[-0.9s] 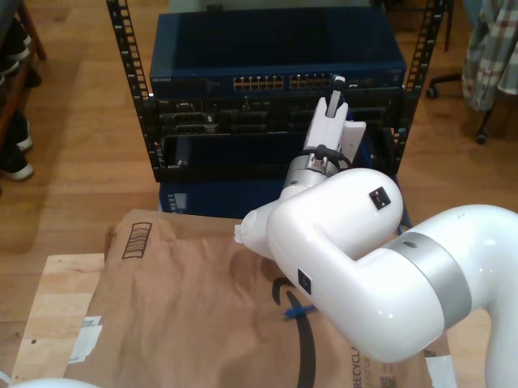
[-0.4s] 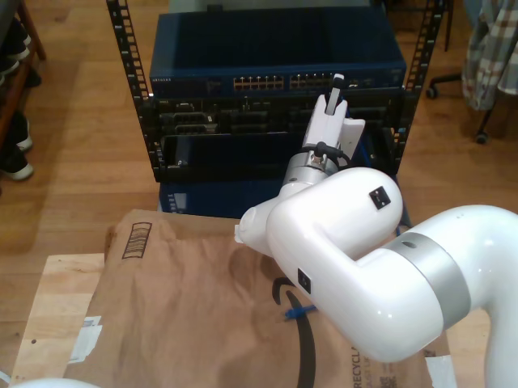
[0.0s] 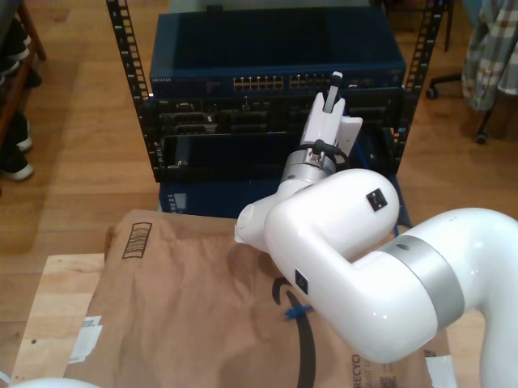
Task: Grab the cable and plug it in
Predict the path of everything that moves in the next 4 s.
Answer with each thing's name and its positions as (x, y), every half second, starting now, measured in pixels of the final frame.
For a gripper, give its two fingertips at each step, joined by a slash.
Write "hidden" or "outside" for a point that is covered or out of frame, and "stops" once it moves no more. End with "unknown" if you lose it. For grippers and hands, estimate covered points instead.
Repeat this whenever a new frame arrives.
robot's right gripper: (333, 82)/(332, 87) (330, 81)/(327, 96) (342, 85)/(339, 106) (364, 82)/(369, 118) (467, 133)/(492, 181) outside outside outside outside

